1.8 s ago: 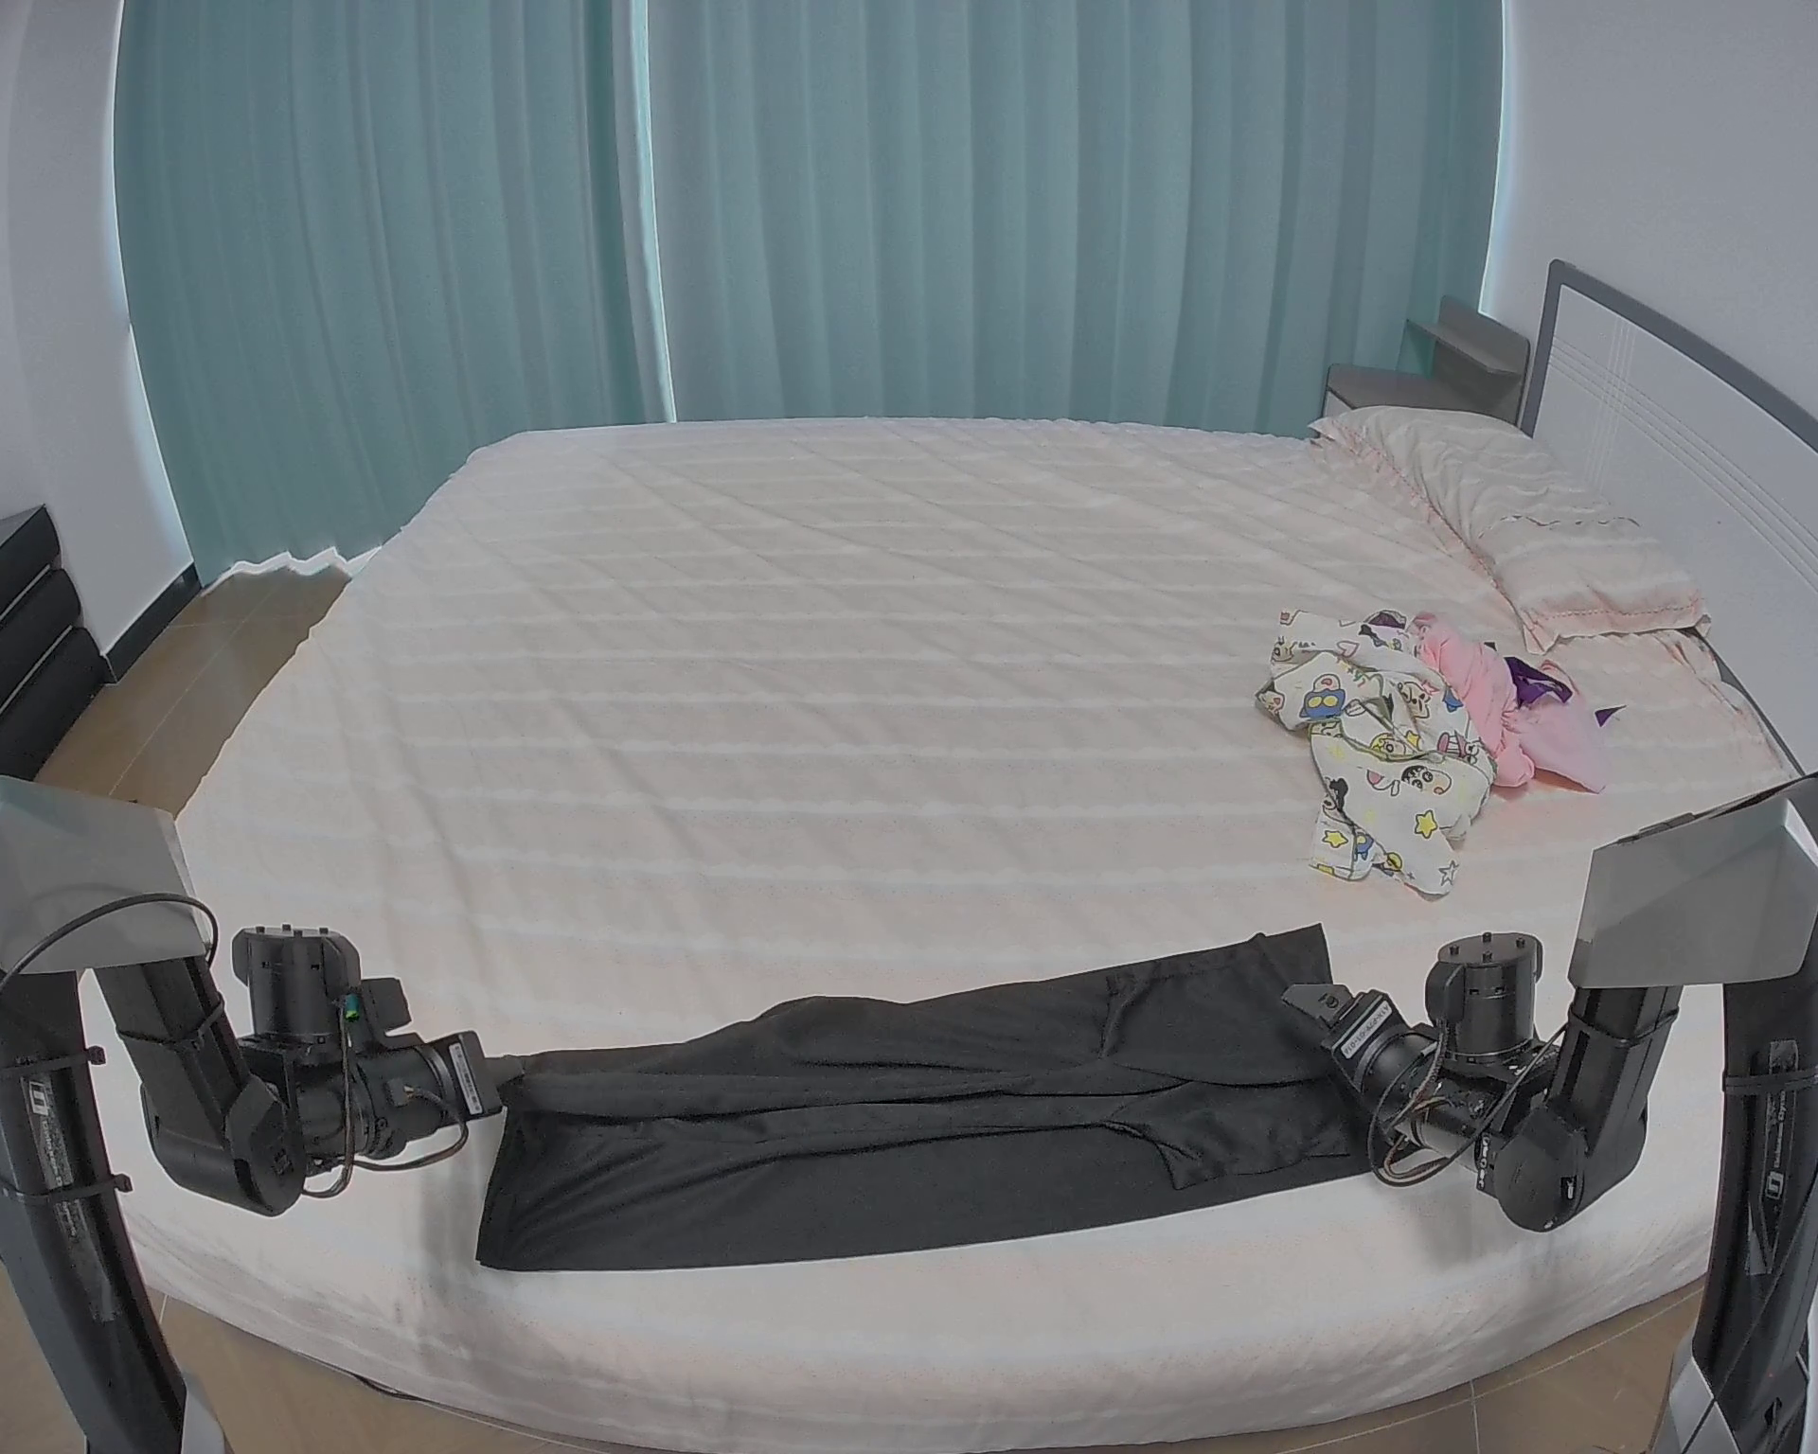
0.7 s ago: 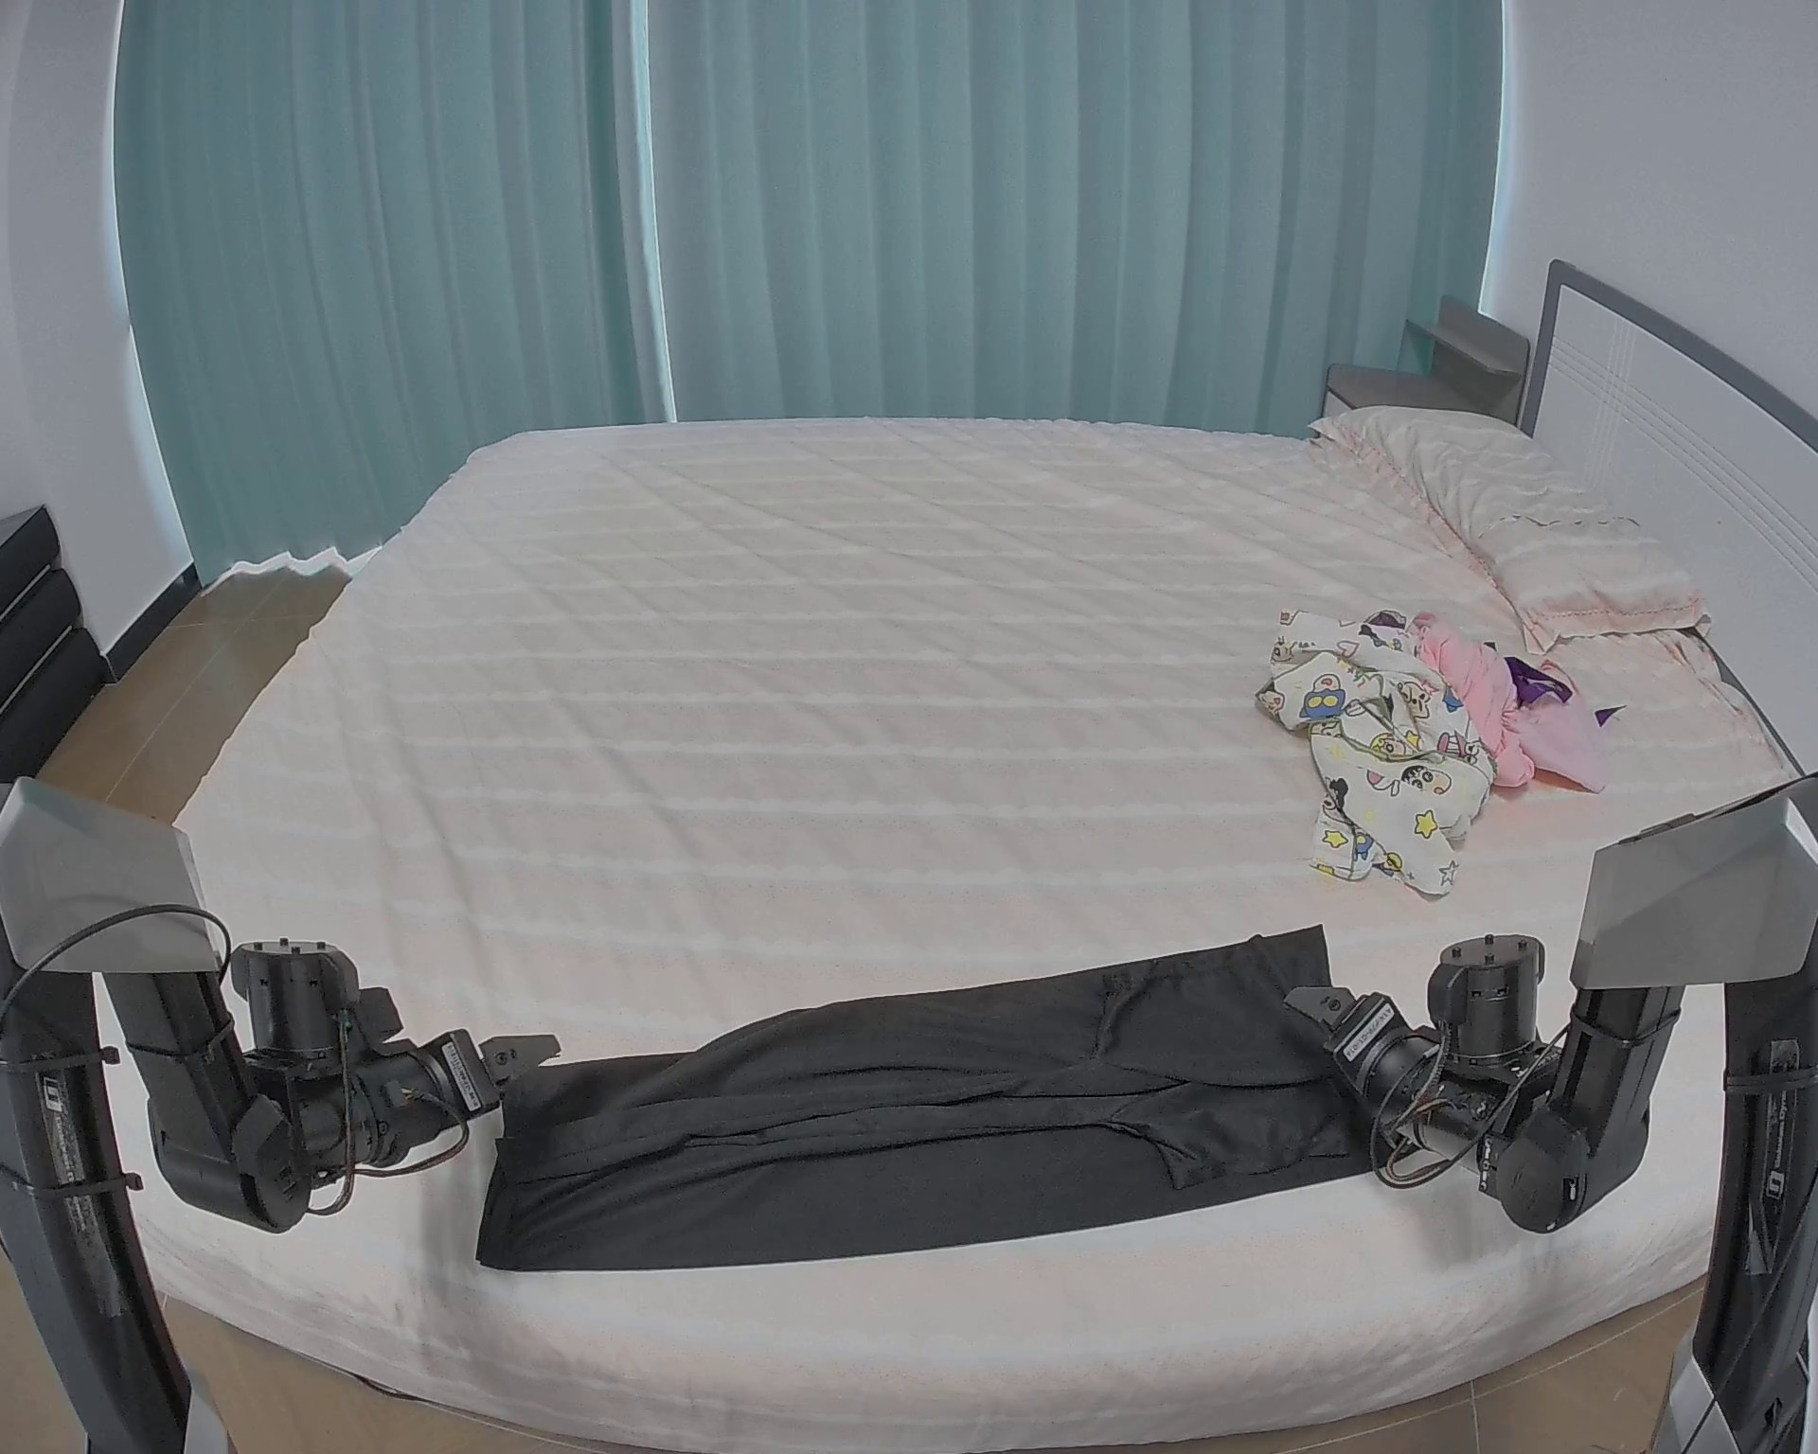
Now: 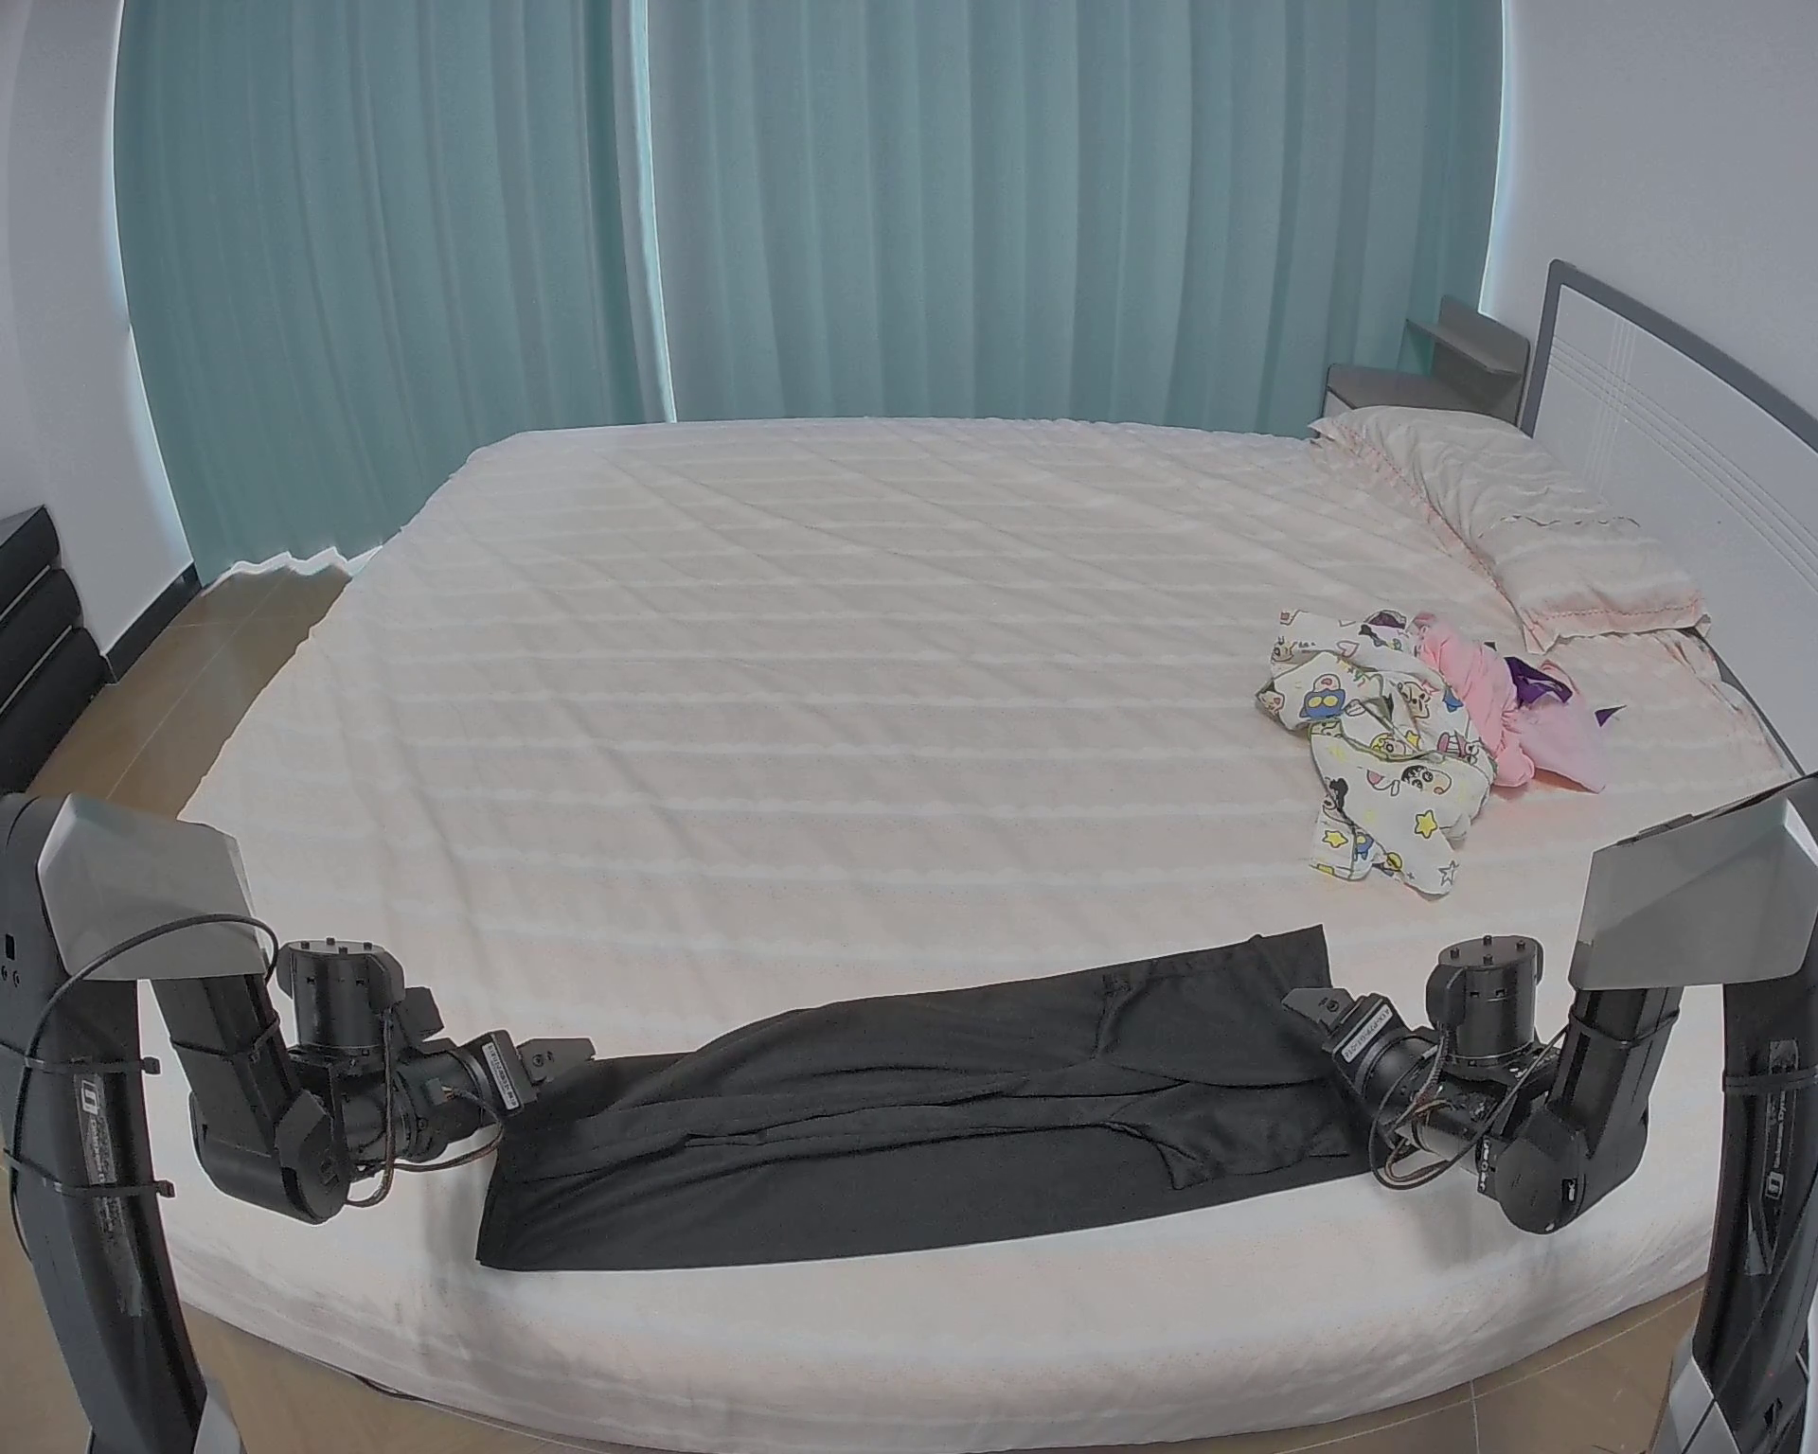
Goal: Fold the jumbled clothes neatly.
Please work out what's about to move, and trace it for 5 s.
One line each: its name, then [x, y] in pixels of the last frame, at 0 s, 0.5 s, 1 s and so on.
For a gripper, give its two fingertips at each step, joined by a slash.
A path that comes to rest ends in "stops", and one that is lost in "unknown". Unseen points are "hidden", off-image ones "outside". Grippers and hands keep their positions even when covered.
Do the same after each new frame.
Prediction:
robot's left gripper: [504, 1084]/[586, 1047] [515, 1048]/[520, 1046] [488, 1015]/[493, 1013] [493, 1033]/[500, 1030] [459, 1065]/[532, 1006] [467, 1110]/[555, 1079] [497, 1095]/[592, 1074] [489, 1115]/[587, 1102] [512, 1109]/[606, 1101] [547, 1118]/[581, 1115] [528, 1100]/[537, 1099]

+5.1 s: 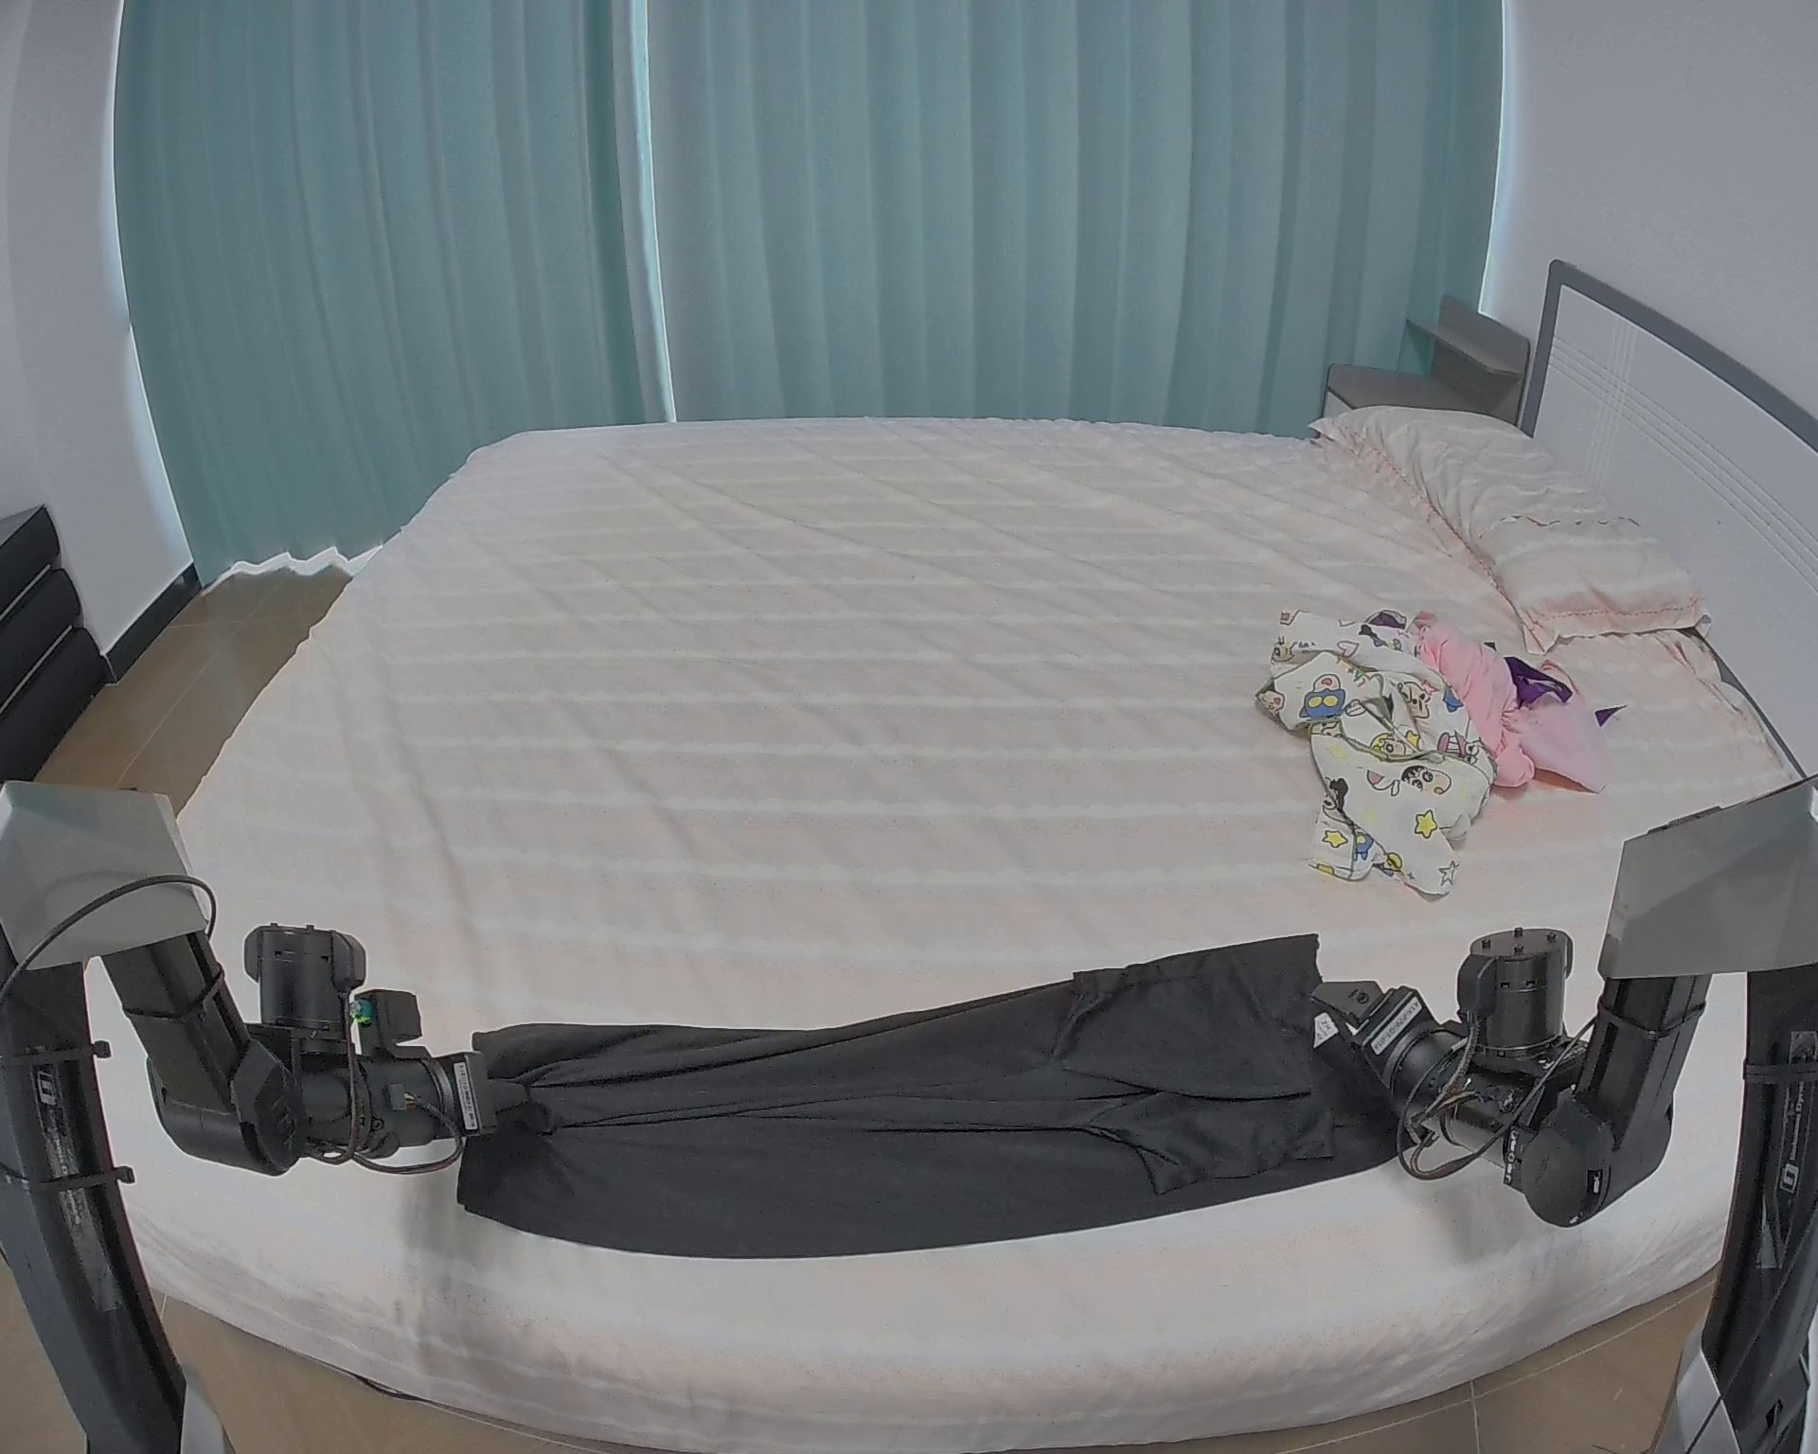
black trousers: [920, 1110] [826, 1110] [761, 1110] [738, 1110] [773, 1116] [784, 1114] [753, 1113] [687, 1113] [615, 1116] stops
robot's left gripper: [512, 1094]/[520, 1093] [420, 1072]/[427, 1069] [270, 994]/[275, 989] [375, 988]/[382, 982] [496, 1008]/[504, 1004] [519, 987]/[528, 981] [555, 997]/[564, 992] [603, 1016]/[613, 1011] [685, 1007]/[696, 1003] [691, 1024]/[770, 991] [678, 1010]/[785, 928]

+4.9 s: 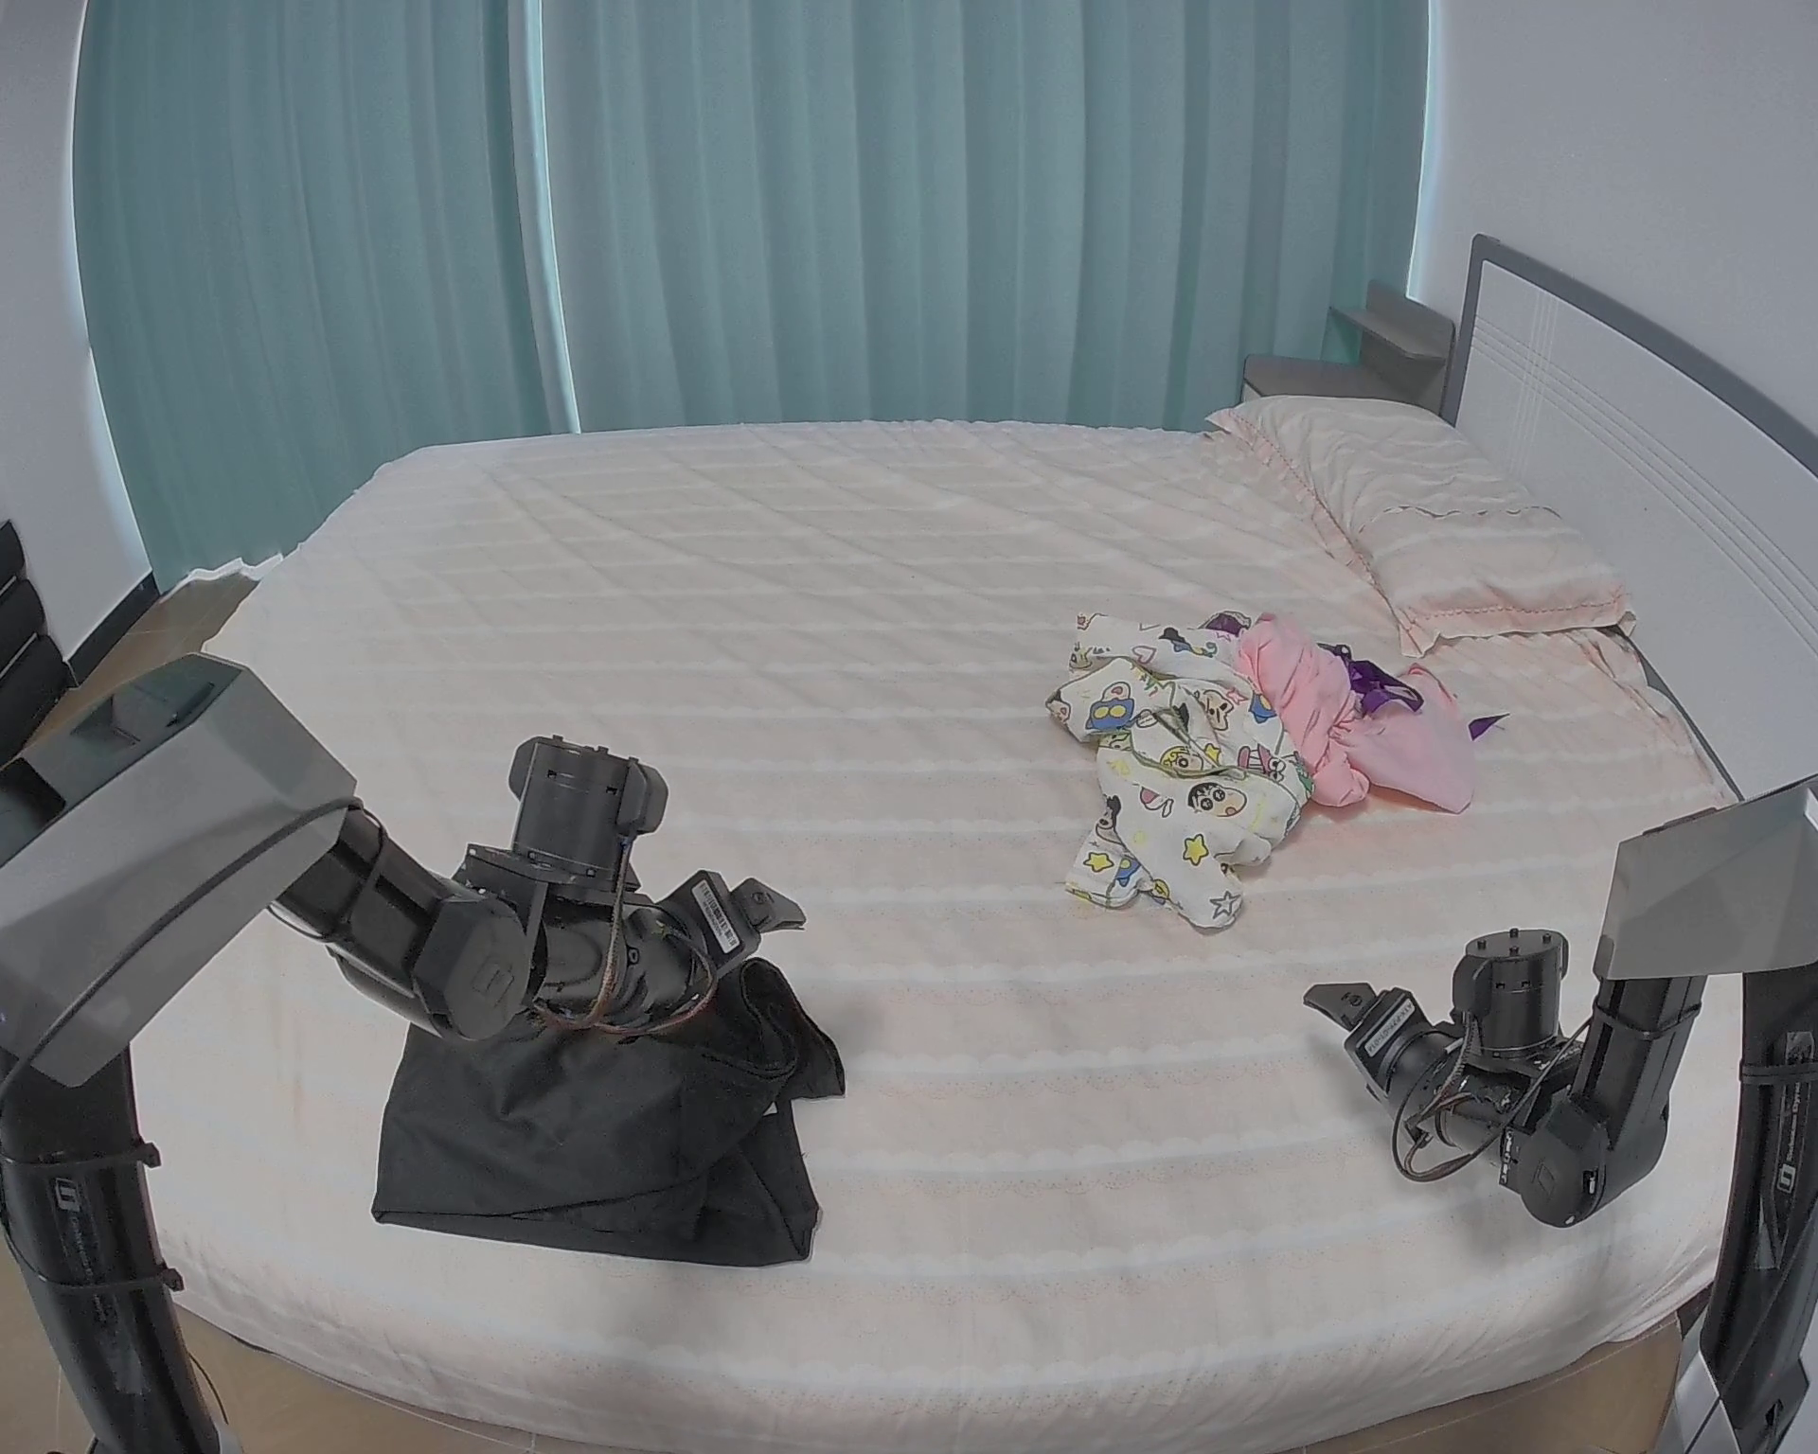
black trousers: [605, 1122] [607, 1097] [615, 1053] [645, 1052] [762, 1056] [889, 1058] [944, 1066] [952, 1076] stops
robot's left gripper: [688, 999]/[795, 920] [646, 1149]/[742, 1048] [616, 1143]/[689, 1025] [585, 1126]/[635, 996] [579, 1123]/[629, 993] [579, 1124]/[629, 994] [575, 1129]/[627, 1002] [578, 1132]/[632, 1007] [578, 1139]/[635, 1015] stops
robot's right gripper: [1314, 994]/[1372, 1080] [1307, 993]/[1364, 1079] [1294, 1014]/[1352, 1096] [1293, 1020]/[1351, 1102] [1289, 1013]/[1349, 1095] [1186, 1041]/[1275, 1113] [1069, 1004]/[1189, 1044] [1065, 1020]/[1140, 1033] [1149, 1064]/[1160, 1065] [1145, 1103]/[1203, 1113] [1123, 997]/[1240, 1039]

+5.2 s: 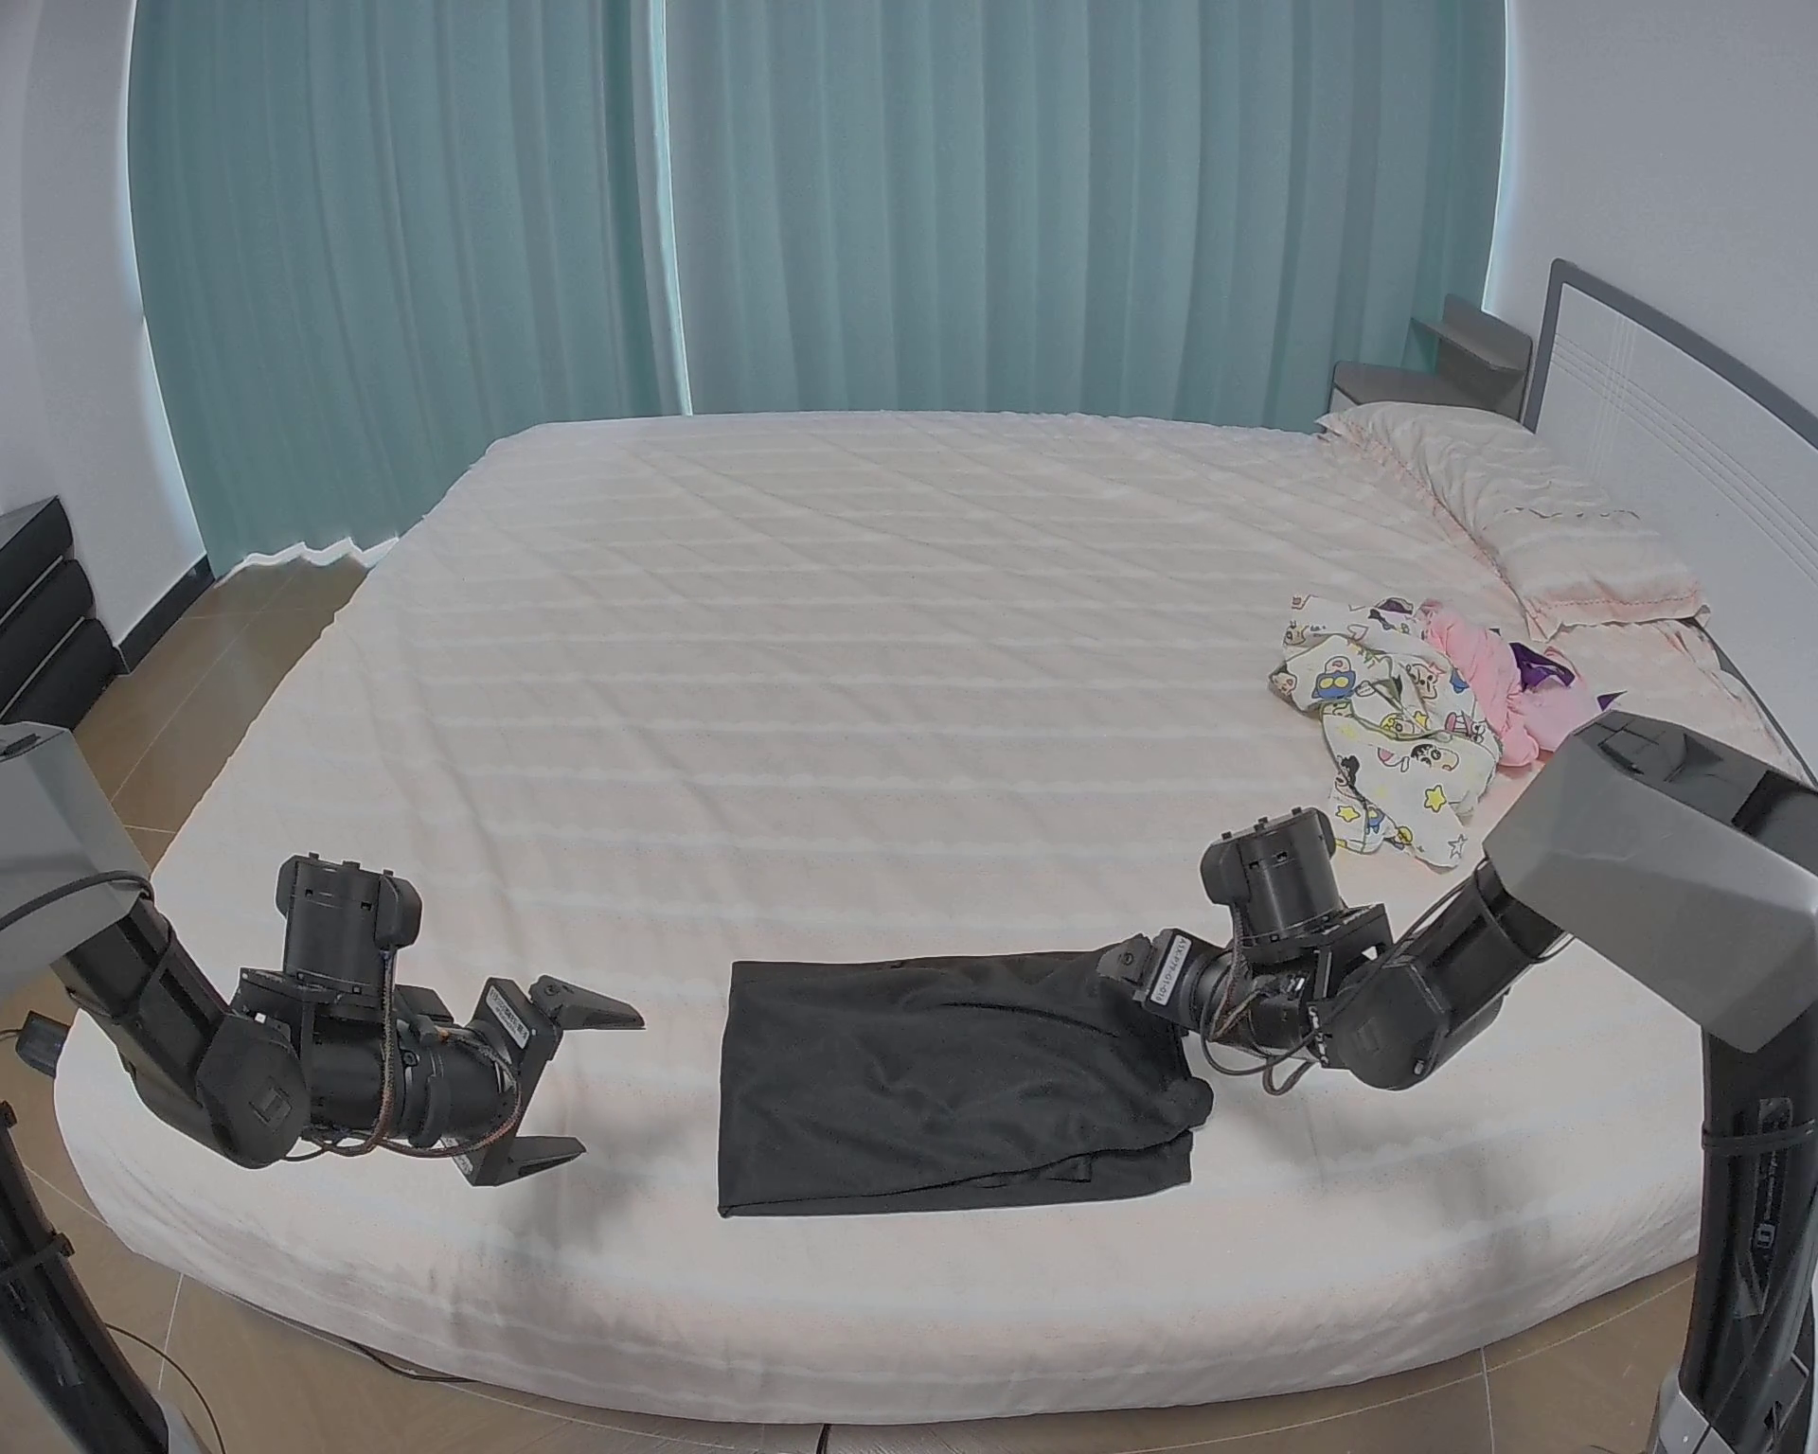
robot's right gripper: [1109, 962]/[1220, 1011] [1089, 929]/[1150, 965] [1159, 928]/[1163, 932] [1155, 924]/[1188, 956] [1171, 942]/[1254, 1016] [1172, 1062]/[1258, 1119] [1222, 1122]/[1227, 1125] [1240, 1138]/[1245, 1141] [1248, 1159]/[1253, 1162] [1192, 1047]/[1279, 1106] [1140, 924]/[1215, 996]

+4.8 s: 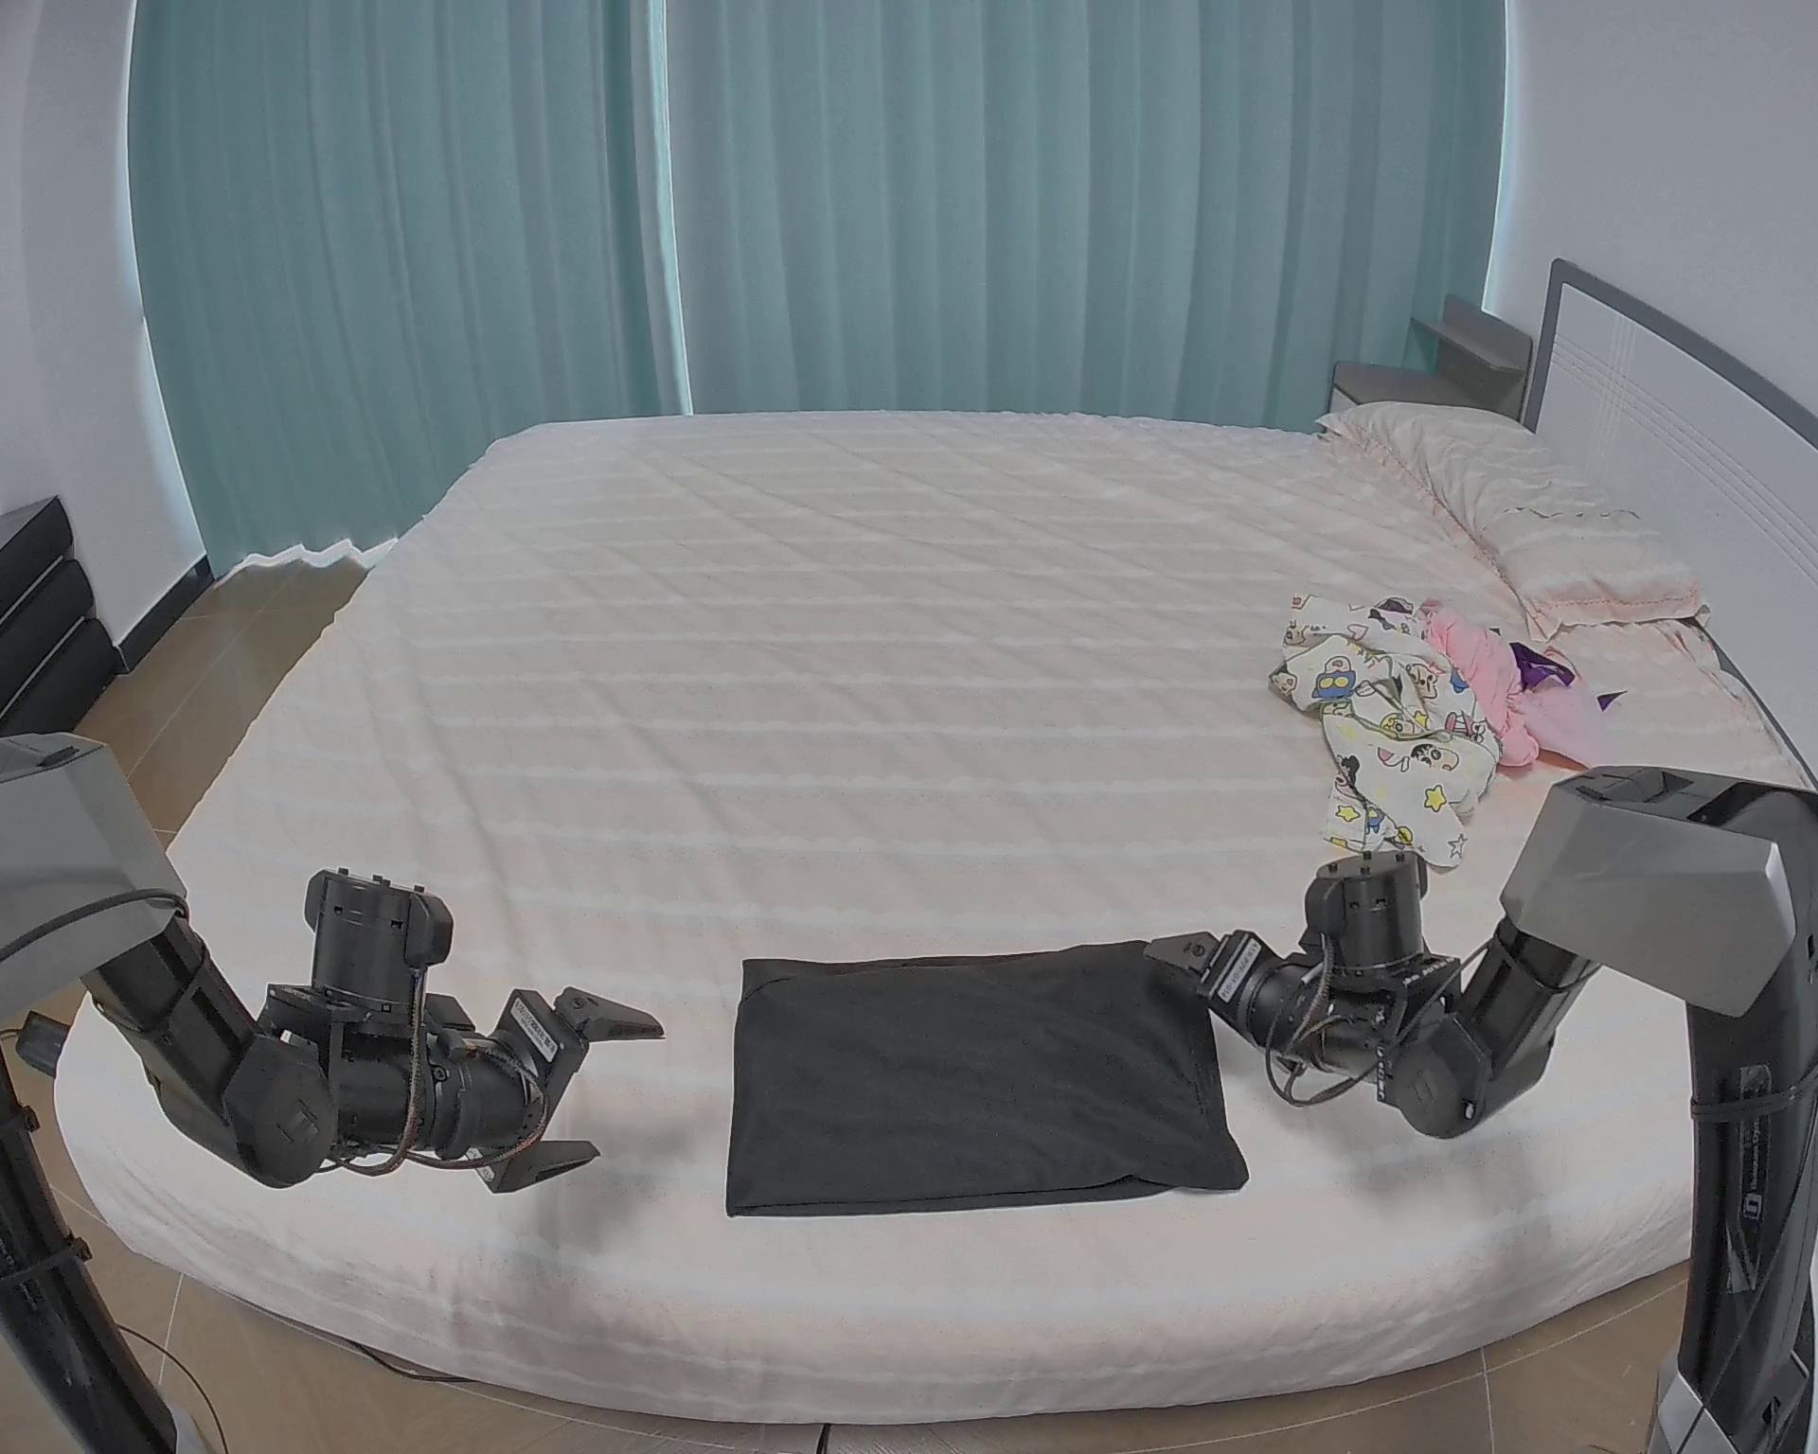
black trousers: [980, 1082] [980, 1082] [982, 1080] [984, 1092] [986, 1108] [988, 1144] [932, 1147] [879, 1155] stops
robot's left gripper: [594, 1147]/[657, 1031] [594, 1148]/[656, 1031] [594, 1148]/[656, 1032] [594, 1145]/[656, 1028] [594, 1147]/[657, 1030] [594, 1149]/[658, 1033] [614, 1154]/[683, 1040] [588, 1125]/[687, 1056] [608, 1155]/[714, 1108] [619, 1163]/[725, 1120] [656, 1128]/[755, 1087]
robot's right gripper: [1156, 947]/[1234, 1016] [1166, 947]/[1182, 963] [1191, 939]/[1194, 944] [1177, 918]/[1247, 995] [1203, 954]/[1279, 1029] [1192, 992]/[1275, 1050] [1178, 1043]/[1262, 1086] [1138, 1073]/[1225, 1109] [1107, 1094]/[1196, 1125] stops

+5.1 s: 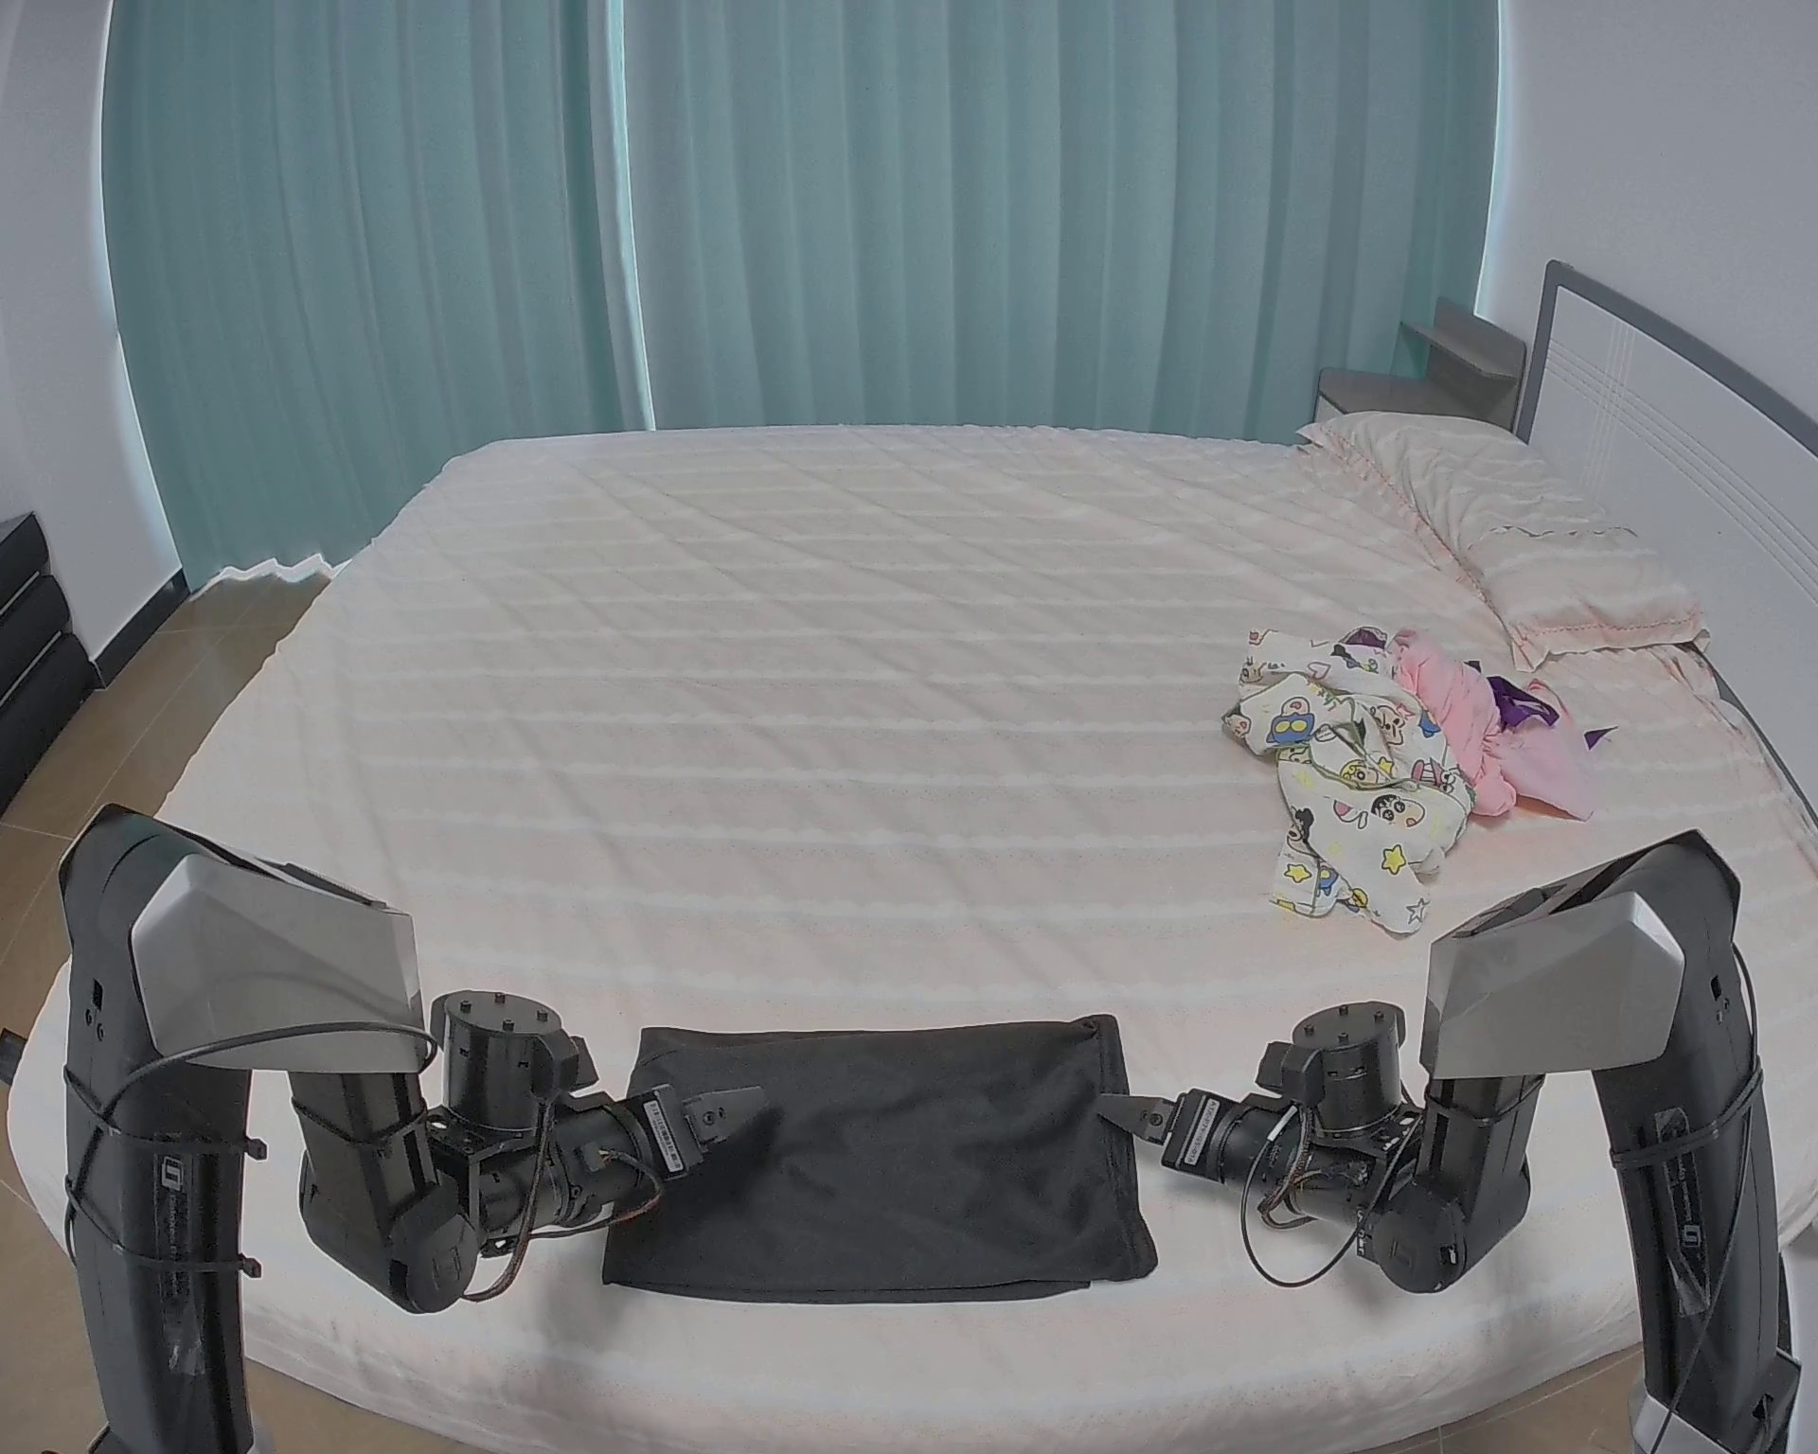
robot's left gripper: [654, 1129]/[757, 1095] [653, 1146]/[759, 1124] [668, 1144]/[767, 1114] [669, 1144]/[769, 1114] [670, 1142]/[769, 1111] [674, 1143]/[772, 1109] [696, 1144]/[765, 1121] [720, 1147]/[729, 1143] [716, 1130]/[725, 1125] [719, 1116]/[728, 1111] [719, 1107]/[728, 1102]
robot's right gripper: [1104, 1107]/[1193, 1137] [1102, 1097]/[1189, 1127] [1085, 1091]/[1170, 1114] [1046, 1119]/[1138, 1125] [1014, 1140]/[1107, 1136] [979, 1144]/[1071, 1135] [1007, 1146]/[1050, 1141] [1031, 1143]/[1039, 1143] [1053, 1129]/[1061, 1129] [1059, 1125]/[1066, 1126] [1077, 1103]/[1084, 1103]

